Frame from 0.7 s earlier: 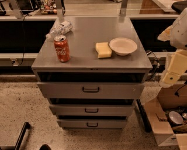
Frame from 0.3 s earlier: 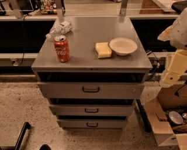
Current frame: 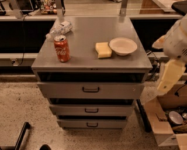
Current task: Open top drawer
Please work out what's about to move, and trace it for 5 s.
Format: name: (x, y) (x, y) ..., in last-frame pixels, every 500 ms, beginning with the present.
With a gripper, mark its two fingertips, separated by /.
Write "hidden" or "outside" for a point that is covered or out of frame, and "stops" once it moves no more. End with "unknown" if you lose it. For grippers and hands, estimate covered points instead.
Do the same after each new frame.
grey drawer with black handle: (91, 87) (91, 87) (91, 87) (91, 87) (91, 87) (91, 87) (91, 87) (91, 87) (91, 89) (91, 93) (91, 95)
robot gripper with yellow fingers: (153, 46)/(158, 93) (138, 70)/(146, 118) (129, 79)/(138, 126) (124, 80)/(133, 124) (121, 79)/(128, 119) (118, 79)/(122, 115) (117, 80)/(120, 109) (117, 81)/(118, 103) (117, 86)/(118, 102) (116, 91)/(118, 104) (116, 93)/(119, 108)

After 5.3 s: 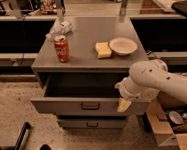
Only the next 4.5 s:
grey drawer with black handle: (91, 95) (91, 95) (91, 95) (91, 95) (91, 95) (91, 95) (90, 99) (90, 106) (90, 108) (90, 108)
robot gripper with yellow fingers: (115, 87)/(119, 111) (116, 81)/(122, 116) (116, 81)/(123, 117) (117, 85)/(124, 121) (113, 87)/(122, 122) (113, 95)/(120, 121) (113, 103)/(120, 122) (115, 104)/(126, 126) (113, 89)/(130, 125) (117, 75)/(129, 113)

